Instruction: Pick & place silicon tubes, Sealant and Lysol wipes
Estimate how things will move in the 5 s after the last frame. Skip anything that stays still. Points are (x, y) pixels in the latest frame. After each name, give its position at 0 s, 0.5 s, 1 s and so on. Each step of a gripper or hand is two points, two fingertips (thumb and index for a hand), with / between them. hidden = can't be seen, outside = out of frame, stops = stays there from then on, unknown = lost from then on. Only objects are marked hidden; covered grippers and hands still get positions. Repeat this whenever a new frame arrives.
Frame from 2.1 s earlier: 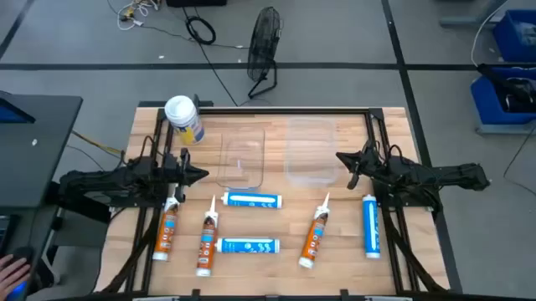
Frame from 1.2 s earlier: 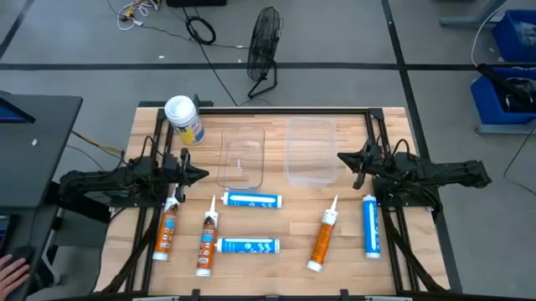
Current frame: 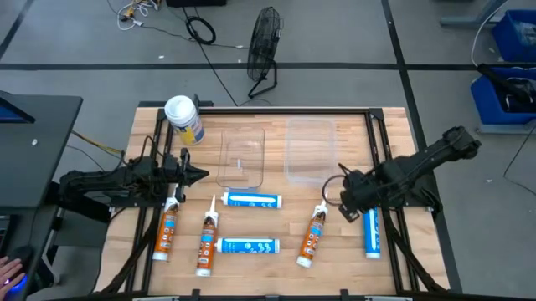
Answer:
blue silicone tube: (371, 227) (371, 227) (371, 227) (372, 227) (367, 225) (362, 224) (356, 223) (351, 222) (344, 223) (338, 224) (337, 224)
orange sealant tube: (313, 232) (317, 234) (322, 235) (322, 235) (318, 234) (317, 234) (318, 234) (318, 234) (313, 233) (299, 231) (288, 231)
human hand: (0, 262)/(8, 258) (0, 262)/(8, 258) (0, 262)/(9, 258) (0, 262)/(9, 258) (0, 262)/(9, 258) (0, 265)/(8, 265) (0, 268)/(7, 272) (0, 272)/(6, 280) outside outside outside
robot's right gripper: (359, 208)/(359, 208) (365, 230)/(371, 226) (365, 241)/(381, 233) (364, 248)/(380, 242) (362, 249)/(376, 243) (362, 246)/(372, 242) (358, 242)/(369, 237) (354, 242)/(364, 237) (347, 241)/(356, 236) (342, 239)/(349, 234) (346, 244)/(354, 237)

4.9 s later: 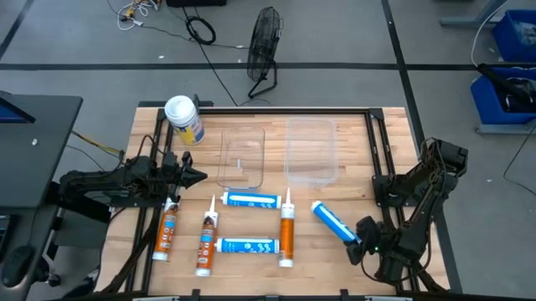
blue silicone tube: (338, 224) (336, 223) (335, 224) (336, 225) (337, 223) (334, 224) (329, 222) (322, 210) (311, 198) (300, 186) (289, 169)
orange sealant tube: (287, 231) (294, 231) (304, 232) (311, 232) (308, 232) stops
robot's left gripper: (208, 176)/(207, 176) (208, 176)/(207, 176) (208, 176)/(208, 176) (208, 176)/(208, 177) (208, 177)/(208, 177) (208, 177)/(208, 177) (208, 177)/(208, 177) (207, 175)/(206, 175) (203, 163)/(203, 167) (216, 152)/(216, 168) (243, 152)/(242, 171)
robot's right gripper: (345, 243)/(352, 236) (345, 242)/(355, 233) (333, 227)/(344, 218) (323, 217)/(334, 209) (324, 218)/(333, 211) (321, 219)/(329, 211) (315, 217)/(323, 209) (305, 209)/(311, 199) (298, 193)/(306, 182) (285, 184)/(293, 172) (276, 169)/(283, 157)

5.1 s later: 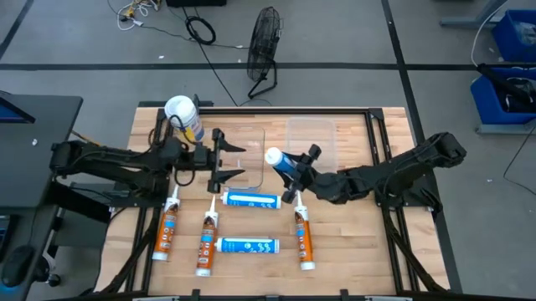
blue silicone tube: (286, 166) (282, 161) (280, 159) (278, 158) (276, 157) (276, 156) (275, 154) (266, 146) (248, 130) (237, 127) (242, 132)
robot's left gripper: (247, 151)/(246, 170) (261, 142)/(260, 161) (267, 138)/(266, 159) (267, 137)/(265, 158) (271, 142)/(270, 157) (271, 141)/(270, 156) (270, 139)/(269, 154) (262, 133)/(261, 148) (244, 119)/(246, 133) (232, 115)/(236, 127) (242, 120)/(245, 131)
robot's right gripper: (273, 167)/(280, 155) (271, 163)/(277, 151) (269, 163)/(275, 151) (265, 161)/(270, 148) (264, 161)/(269, 148) (264, 160)/(269, 148) (263, 160)/(271, 143) (265, 160)/(272, 144) (271, 162)/(278, 146) (275, 163)/(282, 147) (276, 167)/(282, 151)

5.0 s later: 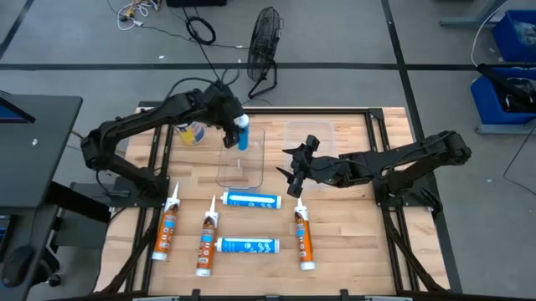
blue silicone tube: (242, 132) (252, 137) stops
robot's left gripper: (242, 120)/(245, 131) (252, 125)/(254, 135) (252, 126)/(255, 137) (250, 126)/(253, 139) (241, 117)/(245, 131) (228, 122)/(229, 133) (225, 151)/(224, 152) (228, 166)/(227, 167) stops
robot's right gripper: (276, 167)/(282, 151) (276, 167)/(282, 151) (276, 167)/(282, 151) (276, 167)/(283, 151) (277, 168)/(283, 152) (276, 184)/(279, 167) (272, 195)/(273, 179) (267, 205)/(268, 190) (267, 214)/(267, 198) (263, 222)/(265, 206) (262, 214)/(265, 199)

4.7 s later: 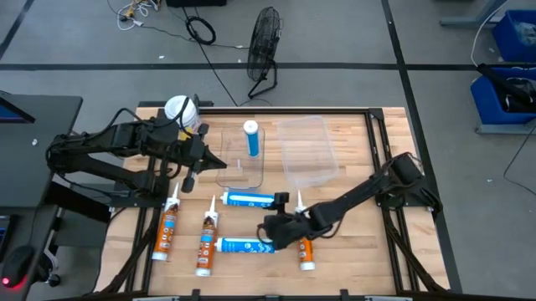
blue silicone tube: (252, 200) (252, 200) (253, 203) (253, 206) (254, 209) (259, 214) (260, 216) stops
robot's left gripper: (227, 165)/(227, 166) (227, 165)/(227, 166) (228, 165)/(228, 166) (228, 165)/(227, 166) (224, 175)/(224, 176) (230, 196)/(229, 197) (236, 209)/(234, 218) (238, 211)/(235, 223) (239, 209)/(237, 221) (241, 212)/(239, 224) (242, 215)/(240, 227)
robot's right gripper: (262, 222)/(263, 207) (263, 213)/(265, 198) (265, 213)/(267, 199) (266, 216)/(268, 204) (274, 220)/(274, 208) (278, 222)/(277, 209) (278, 223)/(278, 207) stops

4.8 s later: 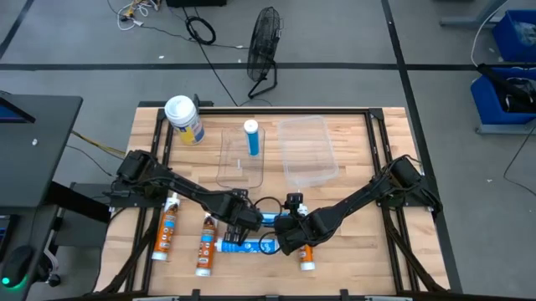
blue silicone tube: (261, 219) (261, 220) (261, 220) (261, 220) (259, 220) (252, 214) (251, 209) (252, 208) (253, 208) (253, 207) (254, 201)
robot's left gripper: (242, 214)/(240, 226) (239, 215)/(236, 232) (245, 216)/(243, 232) (242, 217)/(240, 228) (238, 214)/(235, 226) (227, 204)/(223, 216) (228, 195)/(225, 207) (233, 198)/(230, 211) (233, 197)/(230, 211) (238, 188)/(235, 204) (233, 167)/(231, 189)
robot's right gripper: (281, 222)/(282, 206) (279, 220)/(280, 204) (280, 220)/(281, 203) (280, 220)/(281, 203) (278, 221)/(280, 204) (276, 213)/(280, 197) (263, 222)/(267, 206) (259, 218)/(262, 201) (258, 215)/(260, 203) (259, 214)/(261, 202) (261, 206)/(265, 195)

